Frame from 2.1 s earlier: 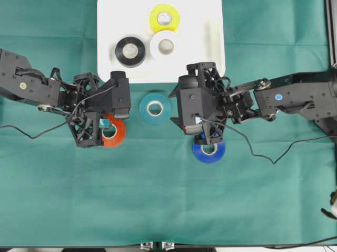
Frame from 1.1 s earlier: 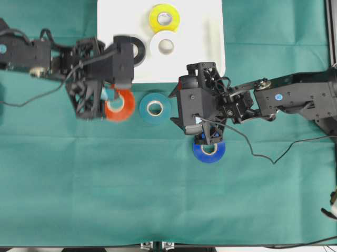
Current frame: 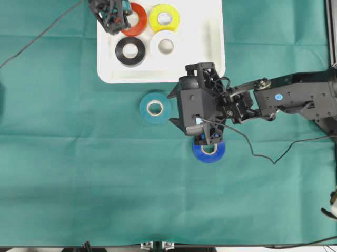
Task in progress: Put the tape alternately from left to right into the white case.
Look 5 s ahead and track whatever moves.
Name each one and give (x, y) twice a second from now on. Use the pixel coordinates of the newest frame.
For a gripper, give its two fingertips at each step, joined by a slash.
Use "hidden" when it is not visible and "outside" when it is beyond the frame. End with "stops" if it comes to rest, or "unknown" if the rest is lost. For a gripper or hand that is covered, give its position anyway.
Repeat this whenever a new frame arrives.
robot's left gripper: (132, 5)/(132, 7) (130, 4)/(131, 6) outside/(132, 25) outside/(128, 28) (126, 38)/(127, 76) (119, 77)/(117, 115) (124, 93)/(121, 130) stops
robot's right gripper: (171, 122)/(170, 95) (171, 123)/(170, 96) (171, 122)/(170, 96) (171, 123)/(170, 96) (171, 122)/(170, 95) (173, 123)/(172, 96) (175, 122)/(174, 96) (189, 126)/(191, 100) (200, 134)/(202, 108) (209, 144)/(211, 119) (210, 146)/(213, 121)

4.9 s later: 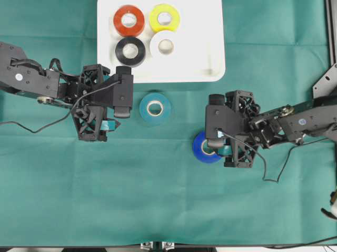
blue tape roll: (209, 148) (209, 148) (209, 148) (208, 148) (204, 131) (200, 102) (195, 72) (196, 47) (196, 22) (197, 19) (199, 16)
robot's right gripper: (210, 146)/(213, 121) (208, 149)/(211, 125) (208, 148)/(211, 125) (206, 147)/(210, 126) (204, 141)/(206, 132) (197, 119)/(199, 108) (196, 66)/(200, 56) (197, 36)/(202, 27) (197, 14)/(203, 6) (197, 5)/outside (198, 6)/outside

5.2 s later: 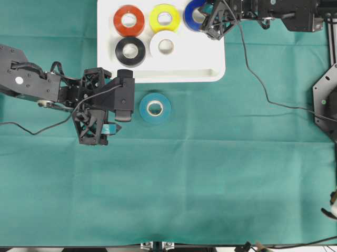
blue tape roll: (200, 15) (195, 20) stops
robot's left gripper: (125, 99)/(122, 136) (125, 100)/(122, 137) (125, 100)/(122, 138) (125, 100)/(122, 138) (126, 100)/(123, 138) (126, 100)/(123, 138) (135, 102)/(132, 139) (154, 104)/(150, 141) (163, 108)/(158, 144) (161, 108)/(157, 145) (158, 106)/(154, 142)
robot's right gripper: (201, 10)/(207, 2) (195, 16)/outside (191, 18)/outside (191, 46)/(202, 20) (199, 86)/(205, 57) (209, 106)/(212, 77) (211, 107)/(213, 77) (212, 107)/(214, 78) stops

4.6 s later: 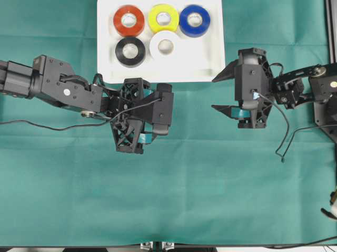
teal tape roll: (155, 108) (155, 108) (155, 108) (155, 108) (155, 108) (155, 107) (155, 101) hidden hidden hidden (197, 54)
robot's left gripper: (161, 108)/(157, 145) (158, 104)/(155, 140) (157, 107)/(155, 132) (155, 118)/(155, 121) (155, 118)/(155, 121) (153, 118)/(153, 121) (154, 115)/(153, 117) (157, 110)/(157, 112) (174, 81)/(173, 84) (199, 65)/(199, 68) (200, 62)/(200, 64)

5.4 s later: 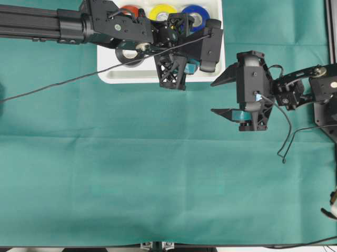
robot's left gripper: (199, 60)/(199, 63) (194, 42)/(189, 79) (177, 58)/(170, 95) (154, 79)/(148, 116) (131, 85)/(128, 122) (131, 86)/(127, 123) (119, 83)/(115, 121) (111, 80)/(107, 119) (100, 77)/(96, 117) (90, 74)/(87, 115) (89, 73)/(85, 114)
robot's right gripper: (214, 112)/(215, 83) (214, 112)/(215, 83) (214, 112)/(215, 84) (214, 112)/(215, 83) (214, 112)/(215, 83) (215, 112)/(216, 83) (222, 109)/(223, 79) (228, 106)/(230, 76) (241, 103)/(242, 72) (255, 101)/(255, 69) (262, 98)/(263, 67)

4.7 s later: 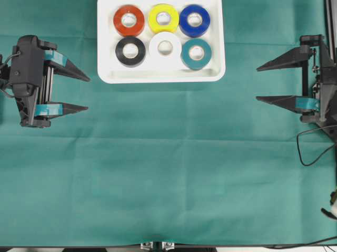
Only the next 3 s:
robot's left gripper: (89, 74)/(86, 115) (89, 73)/(85, 114) (88, 74)/(84, 114) (63, 67)/(60, 108) (43, 60)/(41, 102) (42, 57)/(40, 99) (41, 57)/(40, 99)
robot's right gripper: (260, 100)/(260, 68) (262, 98)/(263, 66) (262, 98)/(263, 66) (268, 96)/(268, 65) (270, 93)/(272, 61) (268, 95)/(270, 63) (269, 96)/(270, 64)

